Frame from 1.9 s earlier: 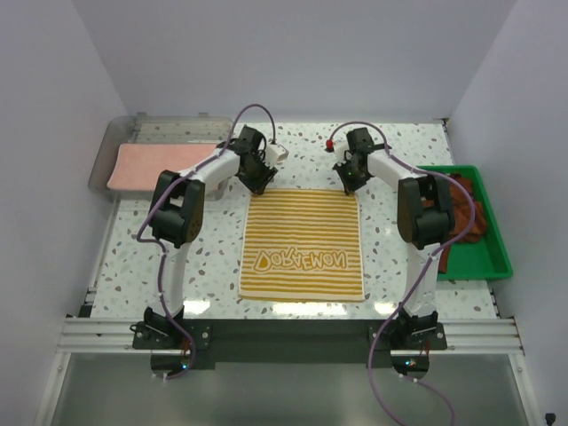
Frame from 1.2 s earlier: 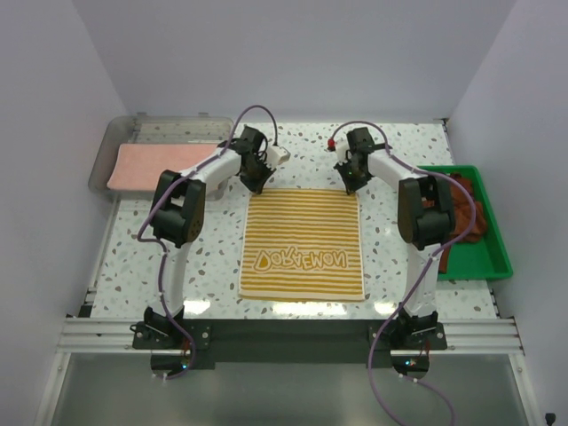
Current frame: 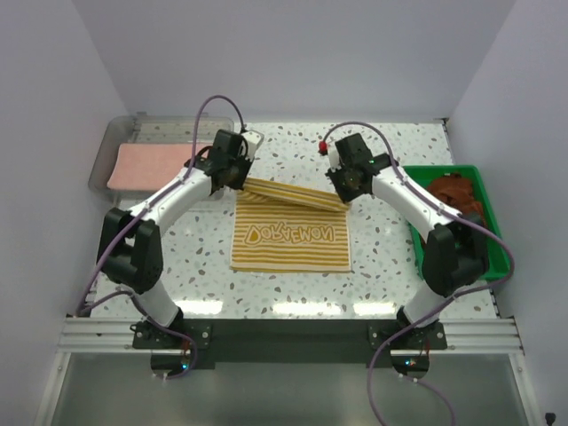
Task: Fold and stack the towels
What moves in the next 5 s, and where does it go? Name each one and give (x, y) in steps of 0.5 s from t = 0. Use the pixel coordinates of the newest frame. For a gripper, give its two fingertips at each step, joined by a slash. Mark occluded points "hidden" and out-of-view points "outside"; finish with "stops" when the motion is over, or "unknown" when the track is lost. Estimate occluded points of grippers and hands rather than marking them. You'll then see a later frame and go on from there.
yellow striped towel: (291, 227) (292, 240) (292, 241) (292, 242) (292, 242) (291, 243) (288, 244) (286, 245) (289, 244) (300, 240) (302, 240)
robot's left gripper: (240, 180)/(240, 180) (240, 213)/(240, 213) (237, 228)/(237, 228) (237, 240)/(237, 240) (237, 238)/(237, 238) (235, 241)/(235, 241) (226, 253)/(237, 255) (225, 243)/(245, 244) (237, 270)/(244, 270) (231, 262)/(250, 262) (249, 237)/(262, 236)
robot's right gripper: (344, 198)/(344, 198) (350, 224)/(350, 224) (346, 235)/(346, 235) (344, 245)/(344, 245) (346, 242)/(346, 242) (345, 243)/(345, 243) (345, 259)/(353, 256) (331, 260)/(341, 256) (331, 275)/(334, 274) (345, 256)/(352, 256) (337, 212)/(346, 213)

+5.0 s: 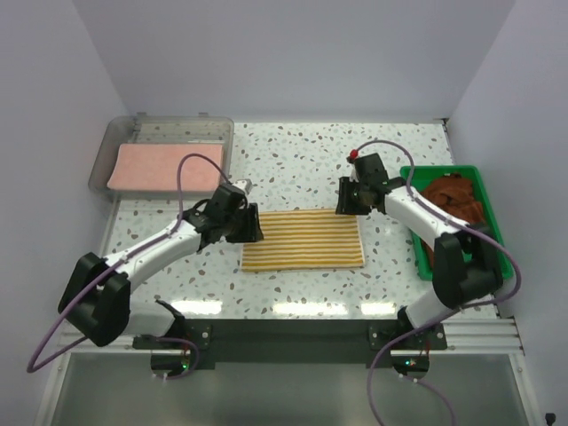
yellow striped towel: (303, 240) (305, 236) (306, 234) (311, 228) (320, 222) (326, 222) (326, 223) (325, 223) (315, 224) stops
robot's left gripper: (250, 237)/(263, 237) (252, 251)/(266, 250) (237, 224)/(261, 220) (211, 220)/(239, 214) (201, 234)/(230, 229) (200, 235)/(229, 230) (201, 236)/(229, 230) (206, 236)/(233, 228) (232, 237)/(253, 223) (251, 244)/(271, 230) (260, 240)/(271, 231)
robot's right gripper: (337, 212)/(346, 212) (338, 207)/(347, 208) (327, 244)/(338, 243) (344, 221)/(358, 222) (294, 247)/(316, 230) (274, 263)/(287, 245) (277, 263)/(282, 255) (279, 257)/(279, 257) (274, 256)/(274, 256) (270, 254)/(270, 254) (266, 251)/(266, 251)

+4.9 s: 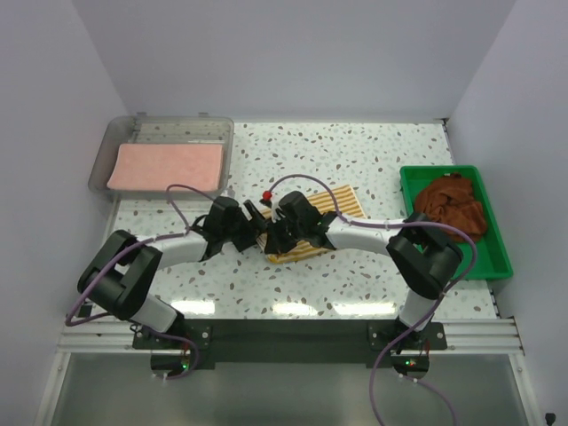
yellow striped towel: (311, 224) (308, 225) (277, 178) (252, 167) (228, 157) (203, 147) (177, 159) (166, 160) stops
robot's left gripper: (259, 240)/(274, 228) (262, 235)/(262, 235) (247, 159)/(247, 159) (204, 136)/(204, 136) (167, 135)/(167, 135) (149, 132)/(149, 132) (136, 133)/(137, 133) (109, 140)/(136, 147) (144, 142)/(175, 136) (200, 217)/(227, 217) (201, 221)/(228, 222)
robot's right gripper: (266, 251)/(266, 251) (259, 254)/(272, 246) (272, 244)/(295, 229) (286, 248)/(310, 231) (288, 250)/(311, 233) (286, 249)/(309, 232) (283, 248)/(306, 231) (283, 246)/(307, 230) (347, 188)/(379, 188) (422, 183)/(441, 195) (421, 202)/(426, 205)

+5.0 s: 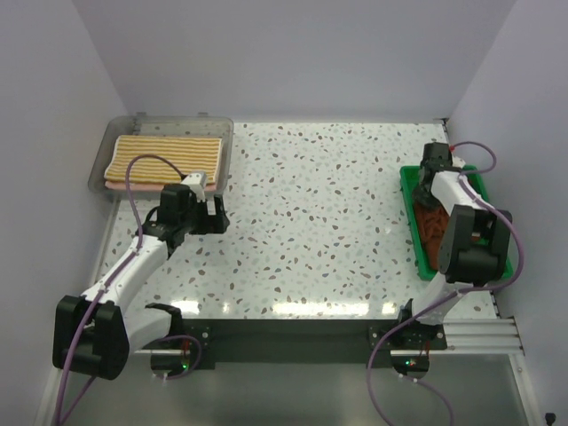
brown towel: (449, 208) (448, 194) (419, 147) (346, 125) (296, 210) (297, 214) (297, 214) (297, 214) (294, 214) (305, 215) (308, 220)
robot's left gripper: (201, 221)/(228, 222) (201, 220)/(228, 221) (201, 220)/(228, 220) (201, 220)/(228, 221) (201, 221)/(228, 221) (211, 220)/(237, 219) (199, 229)/(227, 227) (196, 232)/(225, 229) (196, 231)/(225, 229) (204, 232)/(231, 229) (246, 213)/(270, 215)
robot's right gripper: (421, 203)/(425, 205) (450, 166)/(450, 166) (458, 98)/(458, 98) (342, 76)/(342, 76) (315, 250)/(325, 245) (288, 209)/(302, 200) (263, 202)/(274, 195) (274, 197)/(276, 196) (272, 187)/(273, 186) (314, 199)/(314, 199) (325, 212)/(325, 212)

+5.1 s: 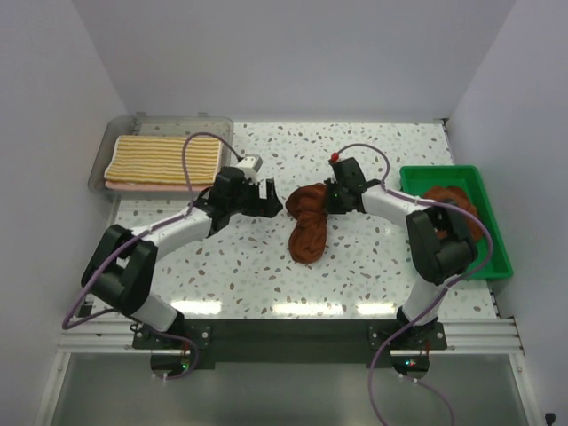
brown towel: (308, 221) (308, 221) (307, 228) (306, 239) (307, 240) (307, 240) (306, 240) (306, 238) (303, 215) (296, 162) (299, 118)
robot's left gripper: (259, 203)/(282, 207) (285, 200)/(299, 205) (280, 197)/(280, 197) (244, 235)/(244, 235) (237, 243)/(237, 243) (236, 243)/(236, 243) (233, 246)/(233, 246) (231, 245)/(231, 245) (243, 196)/(243, 196) (228, 65)/(228, 65) (198, 57)/(198, 57)
robot's right gripper: (324, 211)/(324, 211) (323, 212)/(323, 212) (340, 214)/(341, 214) (367, 245)/(374, 246) (308, 204)/(324, 201) (271, 198)/(287, 195) (266, 200)/(273, 200) (284, 197)/(284, 197) (307, 176)/(307, 176) (342, 66)/(342, 66) (392, 57)/(392, 57)

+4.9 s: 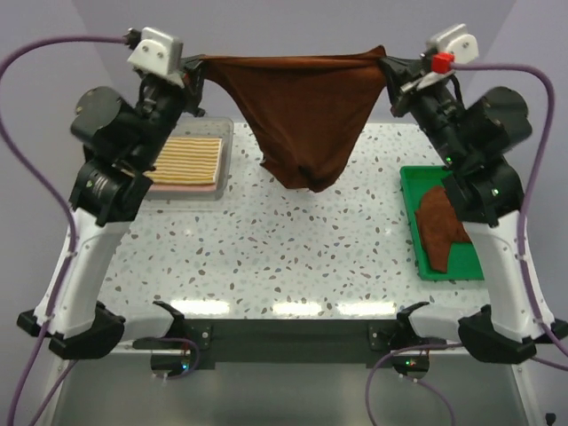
brown towel: (300, 114) (294, 145) (289, 177) (298, 176) (297, 187) (296, 197) (296, 209) stops
robot's left gripper: (204, 54)/(204, 54) (192, 57)/(192, 57) (234, 60)/(234, 60) (243, 95)/(243, 95) (244, 125)/(244, 125) (248, 140)/(248, 140) (244, 168)/(244, 168) (249, 230)/(249, 230) (244, 231)/(252, 233) (236, 229)/(256, 233) (230, 235)/(253, 235)
robot's right gripper: (385, 55)/(385, 55) (414, 62)/(414, 62) (360, 52)/(360, 52) (344, 91)/(344, 91) (341, 120)/(341, 120) (344, 150)/(344, 150) (345, 178)/(345, 178) (342, 230)/(342, 230) (339, 232)/(344, 232) (330, 236)/(346, 233) (295, 229)/(310, 217)

